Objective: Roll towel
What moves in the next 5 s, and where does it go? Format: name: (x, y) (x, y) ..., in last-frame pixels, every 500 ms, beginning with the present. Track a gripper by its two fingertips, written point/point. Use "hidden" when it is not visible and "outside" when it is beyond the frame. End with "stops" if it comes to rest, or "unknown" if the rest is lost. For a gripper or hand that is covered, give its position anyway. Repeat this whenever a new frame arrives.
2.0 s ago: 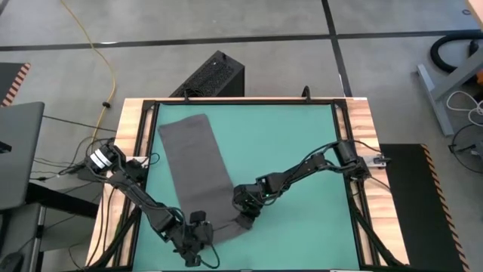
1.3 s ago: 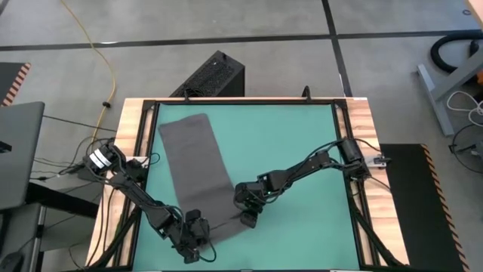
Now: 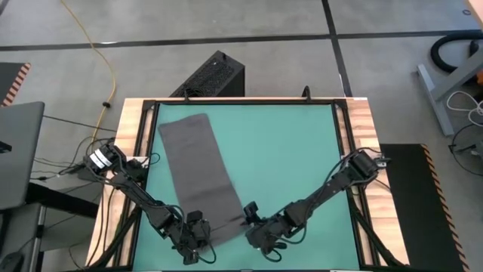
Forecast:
robot's left gripper: (207, 244)/(207, 244) (207, 242)/(207, 246) (208, 245)/(207, 251) (209, 247)/(208, 253) (212, 254)/(210, 261) (211, 248)/(210, 255) (209, 245)/(209, 252) (210, 243)/(210, 254) (207, 245)/(208, 257) (202, 246)/(202, 246) (201, 251)/(201, 252)
robot's right gripper: (245, 235)/(240, 224) (245, 232)/(240, 220) (243, 229)/(242, 228) (245, 233)/(245, 232) stops

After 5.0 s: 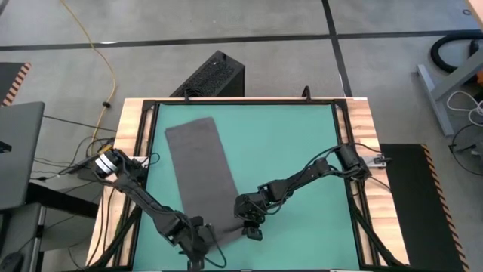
robot's left gripper: (201, 251)/(201, 252) (196, 253)/(196, 253) (195, 251)/(195, 251) (196, 251)/(196, 251) (196, 251)/(196, 251) (191, 253)/(190, 257) (195, 235)/(193, 241) (207, 248)/(207, 250) (204, 238)/(204, 238) stops
robot's right gripper: (245, 234)/(245, 232) (248, 235)/(247, 230) (242, 244)/(239, 237) (237, 244)/(233, 230) (233, 243)/(230, 231) (232, 238)/(232, 236) (233, 241)/(233, 239) (232, 236)/(231, 234) (231, 236)/(231, 232) (233, 232)/(233, 224) (234, 245)/(230, 235)

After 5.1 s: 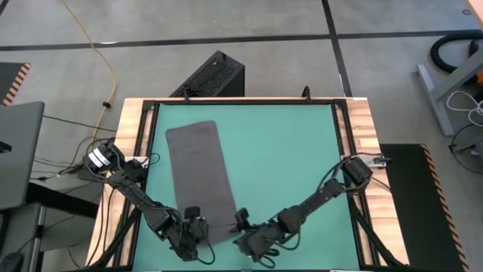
gray towel: (201, 184) (201, 184) (200, 186) (207, 193) (207, 193) (208, 193) (208, 193) (208, 193) (206, 194) (208, 196) (211, 200)
robot's left gripper: (206, 237)/(205, 237) (206, 237)/(206, 238) (205, 245)/(205, 245) (207, 245)/(207, 246) (202, 243)/(202, 243) (203, 242)/(203, 242) (203, 241)/(203, 241) (203, 241)/(203, 241) (203, 245)/(203, 245) (203, 243)/(203, 243) (209, 247)/(209, 247)
robot's right gripper: (234, 243)/(230, 232) (232, 238)/(228, 226) (233, 237)/(233, 235) (240, 247)/(239, 245) (238, 241)/(237, 238) (247, 235)/(245, 226) (244, 247)/(240, 237) (244, 252)/(238, 241) (240, 240)/(236, 230) (241, 240)/(240, 238) (243, 252)/(243, 249)

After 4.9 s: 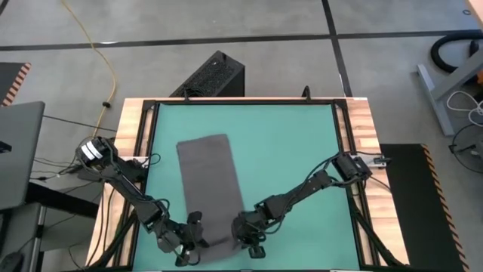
robot's left gripper: (209, 247)/(209, 247) (211, 252)/(211, 252) (206, 254)/(206, 254) (209, 241)/(209, 241) (215, 252)/(215, 252) (212, 241)/(212, 241) (211, 237)/(211, 237) stops
robot's right gripper: (243, 250)/(243, 248) (242, 252)/(241, 249) (241, 243)/(241, 241) (242, 241)/(242, 239) (241, 240)/(241, 238) (238, 236)/(239, 233) (239, 239)/(240, 232) (248, 240)/(248, 228) (246, 248)/(242, 236) (243, 240)/(241, 231) (246, 251)/(245, 249)

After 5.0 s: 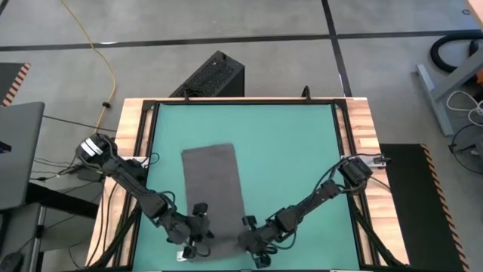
robot's left gripper: (214, 238)/(214, 238) (214, 252)/(214, 252) (213, 248)/(213, 248) (212, 247)/(212, 247) (212, 245)/(212, 245) (211, 243)/(211, 243) (208, 245)/(208, 245) (213, 250)/(213, 250) (205, 254)/(205, 254) (205, 250)/(205, 250) (205, 247)/(205, 247)
robot's right gripper: (246, 251)/(245, 249) (245, 252)/(245, 250) (245, 252)/(245, 248) (254, 250)/(254, 239) (254, 253)/(250, 240) (251, 252)/(247, 241) (245, 244)/(244, 242) (246, 256)/(246, 254) (240, 251)/(240, 248) (239, 247)/(240, 245) (243, 250)/(244, 245)

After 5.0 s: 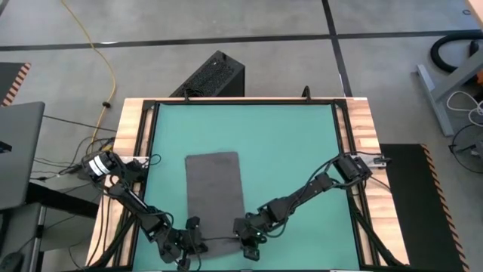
gray towel: (215, 205) (216, 205) (216, 205) (215, 202) (220, 208) (225, 211) (225, 209) (226, 209) stops
robot's left gripper: (205, 247)/(205, 247) (207, 246)/(207, 246) (208, 243)/(208, 243) (208, 245)/(208, 245) (211, 242)/(211, 242) (211, 246)/(211, 246) (210, 242)/(210, 242) (210, 242)/(210, 242) (213, 236)/(213, 236) (213, 236)/(213, 236) (209, 240)/(209, 240)
robot's right gripper: (243, 250)/(244, 245) (257, 252)/(255, 240) (251, 256)/(246, 247) (241, 243)/(239, 236) (244, 256)/(243, 254) (245, 244)/(245, 241) (246, 244)/(246, 241) (249, 244)/(250, 236) (257, 248)/(253, 236) (254, 250)/(251, 241) (250, 242)/(250, 240)

